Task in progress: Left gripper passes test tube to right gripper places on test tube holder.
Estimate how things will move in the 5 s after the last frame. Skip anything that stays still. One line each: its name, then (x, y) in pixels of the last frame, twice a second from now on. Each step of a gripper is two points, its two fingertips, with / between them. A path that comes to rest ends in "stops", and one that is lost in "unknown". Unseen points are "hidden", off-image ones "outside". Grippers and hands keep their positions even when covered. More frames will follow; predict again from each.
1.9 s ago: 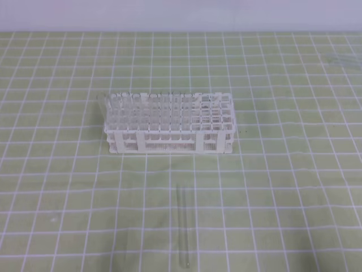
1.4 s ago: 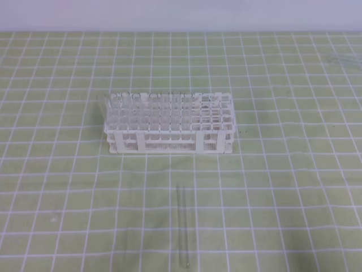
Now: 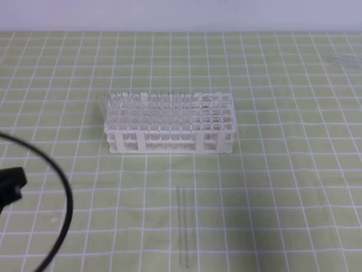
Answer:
left gripper: (25, 180)/(22, 169) (88, 191)/(87, 180) (165, 198)/(156, 195) (207, 206)/(183, 213) (206, 219)/(174, 214) (212, 231)/(180, 224) (204, 253)/(173, 245) (204, 256)/(174, 248) (203, 251)/(173, 243) (201, 246)/(173, 238) (200, 247)/(173, 238)

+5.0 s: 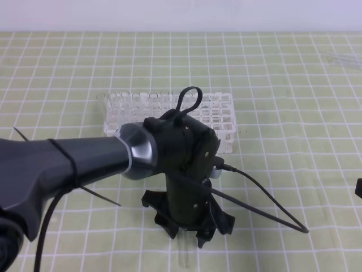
clear glass test tube: (183, 227) (182, 226) (183, 223) (188, 200) (183, 142) (160, 150) (165, 144) (172, 136) (172, 129) stops
left gripper: (200, 247)/(173, 238) (191, 244)/(173, 238) (188, 242)/(176, 238) (192, 219)/(180, 215) (187, 157)/(177, 150) (170, 169)/(158, 160) (177, 164)/(164, 155) (184, 155)/(170, 146) (186, 150)/(172, 140) stops
right gripper: (356, 193)/(358, 180) (356, 193)/(358, 180) (355, 192)/(357, 180) (354, 191)/(357, 178) (344, 176)/(345, 164) (283, 148)/(283, 135) (255, 117)/(259, 107) (221, 116)/(236, 101) (184, 111)/(217, 87) (164, 102)/(198, 79) (147, 94)/(177, 75)

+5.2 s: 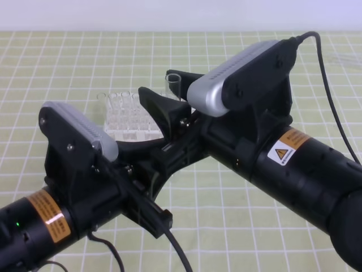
clear glass test tube: (173, 128) (173, 128) (173, 128) (182, 125) (199, 119) (218, 111) (238, 103) (246, 86) (232, 73) (202, 88) (200, 100)
left gripper: (186, 149)/(173, 139) (186, 149)/(172, 139) (194, 159)/(164, 133) (125, 176)/(108, 160) (101, 203)/(90, 192) (92, 234)/(83, 225) (83, 264)/(77, 257) stops
right gripper: (140, 91)/(169, 73) (143, 86)/(158, 76) (143, 86)/(157, 76) (152, 84)/(166, 76) (172, 78)/(186, 70) (195, 70)/(208, 63) (217, 63)/(231, 57) (229, 43)/(243, 37) (217, 30)/(230, 24) (186, 48)/(197, 42) (185, 61)/(195, 56)

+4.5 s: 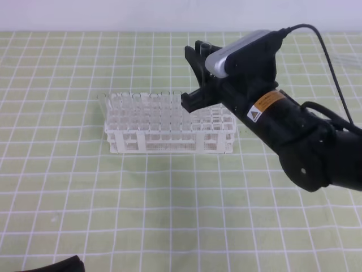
clear glass test tube: (202, 88) (200, 100) (199, 100) (198, 103) (198, 102) (197, 100) (197, 102) (197, 106) (197, 116) stops
right gripper: (186, 48)/(197, 42) (185, 61)/(195, 56) (184, 62)/(195, 57) (183, 67)/(193, 61) (182, 65)/(193, 60) (182, 64)/(192, 59) (182, 66)/(192, 61) (182, 71)/(192, 66) (180, 72)/(195, 65) (180, 63)/(199, 54) (227, 21)/(235, 15)

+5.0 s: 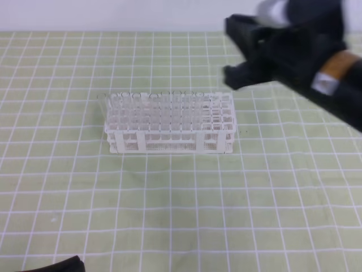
left gripper: (83, 264)/(77, 257) (83, 265)/(77, 258) (83, 265)/(77, 258) (83, 265)/(77, 258) (83, 265)/(77, 258) (83, 265)/(77, 258) (64, 247)/(57, 238) outside outside outside outside

